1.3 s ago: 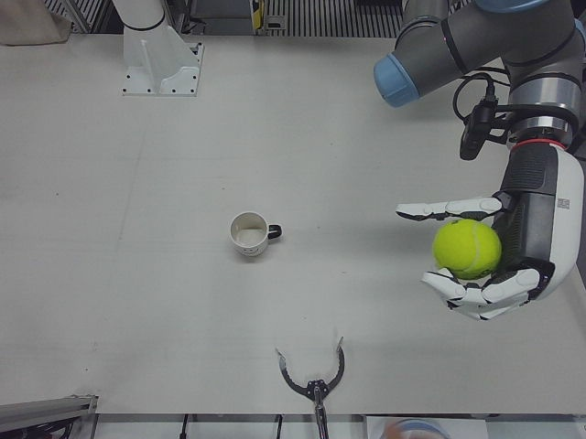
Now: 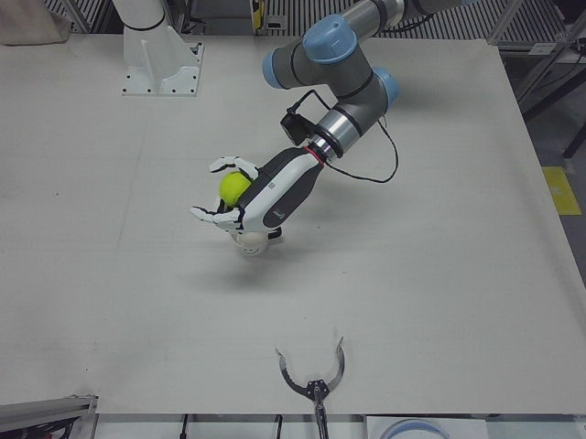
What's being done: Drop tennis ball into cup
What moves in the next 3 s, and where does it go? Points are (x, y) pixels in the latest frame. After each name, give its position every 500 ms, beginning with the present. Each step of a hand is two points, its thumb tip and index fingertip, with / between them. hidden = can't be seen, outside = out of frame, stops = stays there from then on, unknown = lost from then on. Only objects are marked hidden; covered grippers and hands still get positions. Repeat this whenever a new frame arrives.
yellow tennis ball: (236, 189) (236, 189) (235, 191) (232, 196) (231, 201) (240, 215) (248, 228)
robot hand: (211, 170)/(191, 210) (215, 175)/(193, 208) (213, 177)/(193, 219) (207, 176)/(192, 238) (202, 175)/(190, 254) (197, 172)/(183, 252) (192, 170)/(176, 251)

